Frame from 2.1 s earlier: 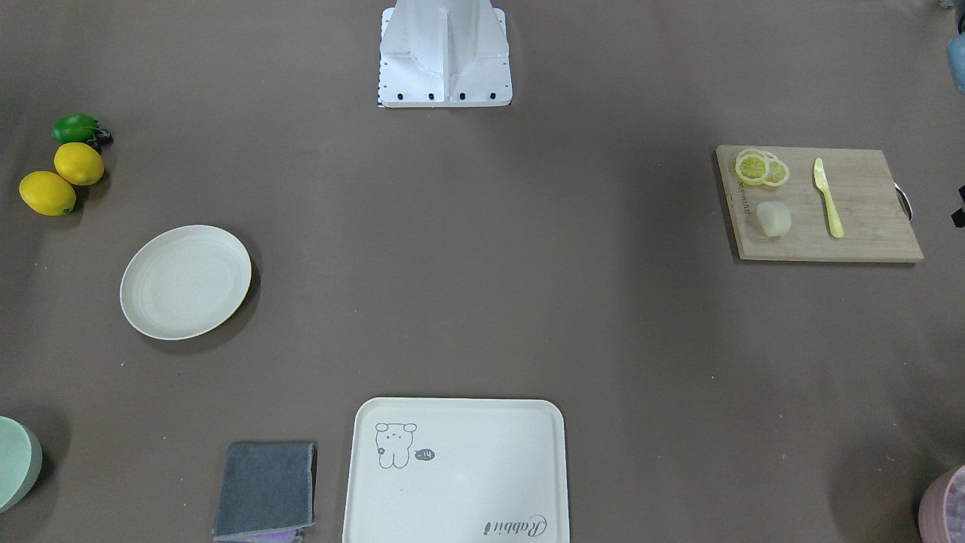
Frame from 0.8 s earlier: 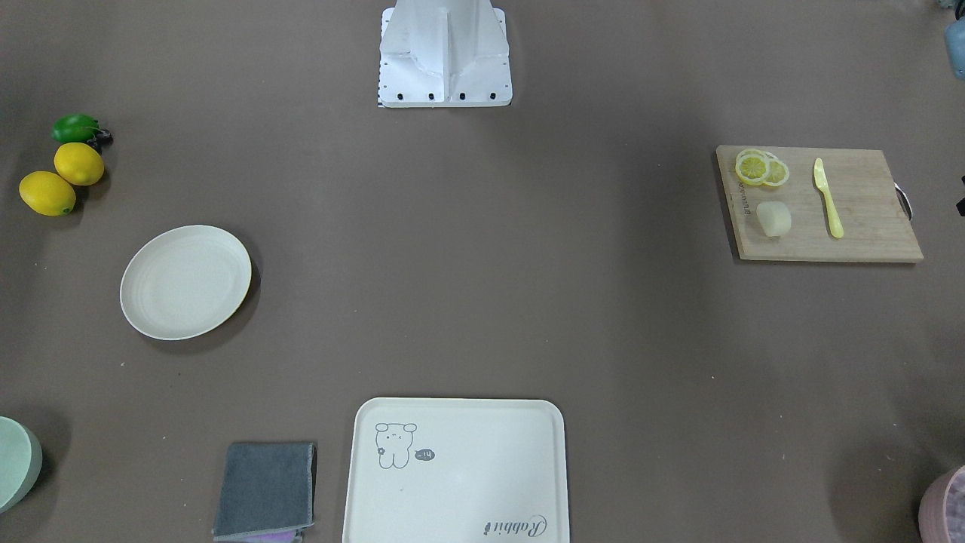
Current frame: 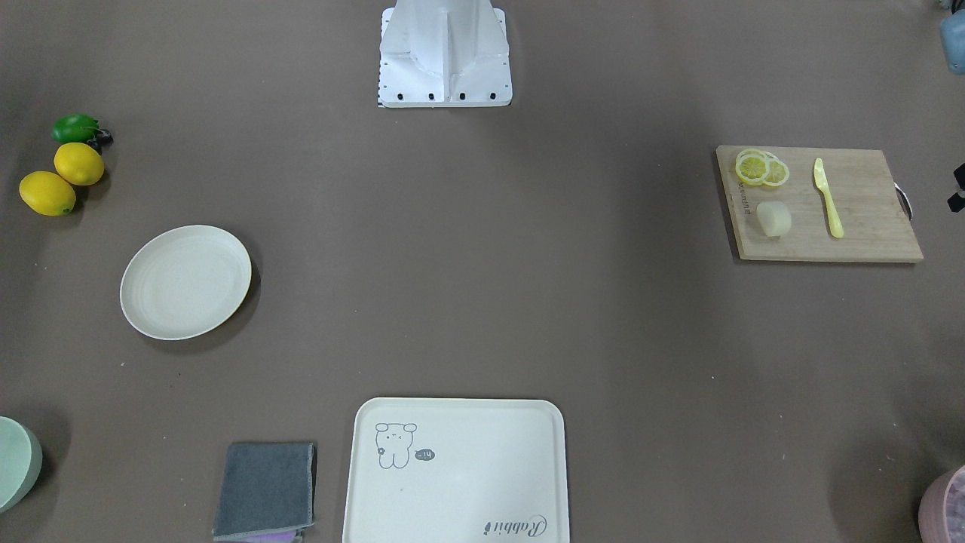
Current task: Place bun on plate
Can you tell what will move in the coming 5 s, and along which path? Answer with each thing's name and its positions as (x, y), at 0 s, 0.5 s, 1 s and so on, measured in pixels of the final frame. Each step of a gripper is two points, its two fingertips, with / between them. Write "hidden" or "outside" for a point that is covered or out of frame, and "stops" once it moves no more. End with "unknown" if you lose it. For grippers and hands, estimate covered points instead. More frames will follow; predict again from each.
round white plate: (185, 282) (185, 282) (185, 282) (185, 282) (185, 282) (185, 282) (185, 282) (185, 283) (184, 287) (183, 291) (208, 294)
robot's left gripper: outside outside/(962, 201) outside/(957, 199) outside/(957, 197) outside/(954, 194) outside/(945, 197) outside/(927, 202) stops
robot's right gripper: outside outside outside outside outside outside (71, 251)/(22, 264) (122, 272)/(79, 284) (133, 294)/(105, 300) (136, 304)/(125, 306) (144, 301)/(141, 302)

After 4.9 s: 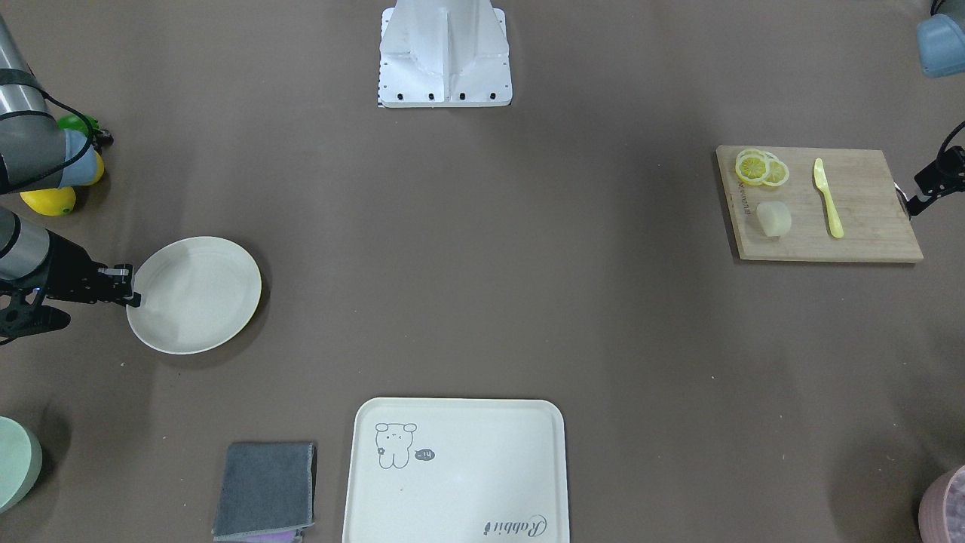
round white plate: (195, 296) (251, 290) (318, 273) (385, 254) (446, 237) stops
pale steamed bun: (774, 219) (774, 219) (774, 219) (774, 219) (774, 219) (774, 219) (777, 220) (780, 220) (733, 225) (668, 232) (592, 236)
robot's left gripper: outside/(923, 204) outside/(924, 204) outside/(914, 208) (893, 212)/(839, 214) (840, 209)/(792, 214) (811, 200)/(767, 207) (806, 203)/(767, 209) (789, 209)/(775, 211) (766, 211)/(762, 211) (690, 226)/(685, 226) (554, 221)/(549, 222)
robot's right gripper: (139, 303)/(135, 304) (194, 292)/(192, 293) (333, 261)/(331, 262) (390, 241)/(388, 241) (395, 241)/(392, 241) (402, 242)/(382, 246) (415, 237)/(369, 243) (414, 237)/(368, 242) (379, 247)/(333, 250) (278, 257)/(233, 258) (169, 259)/(122, 265)

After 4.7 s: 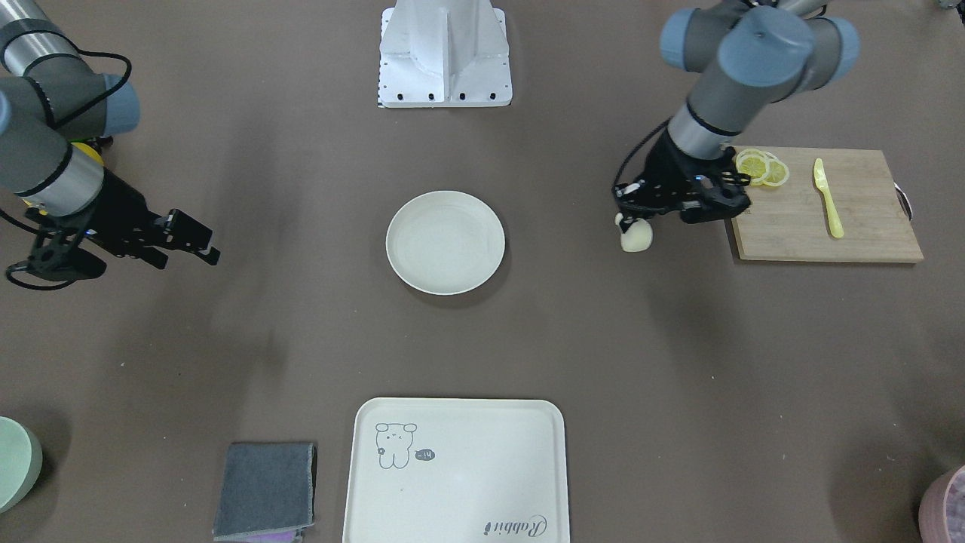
pale steamed bun: (636, 235) (551, 236) (468, 237) (459, 235) stops
robot's left gripper: (624, 223)/(619, 224) (517, 223)/(512, 224) (469, 227)/(463, 228) (458, 227)/(452, 228) (457, 228)/(446, 229) (467, 223)/(432, 227) (481, 225)/(443, 229) (650, 237)/(600, 235) (901, 241)/(828, 229) outside outside
robot's right gripper: (227, 260)/(180, 264) (135, 256)/(87, 264) (112, 255)/(62, 263) (107, 255)/(58, 263) (108, 254)/(58, 262) (109, 254)/(59, 262) (113, 254)/(63, 263) (102, 255)/(52, 264) (0, 259)/outside outside outside

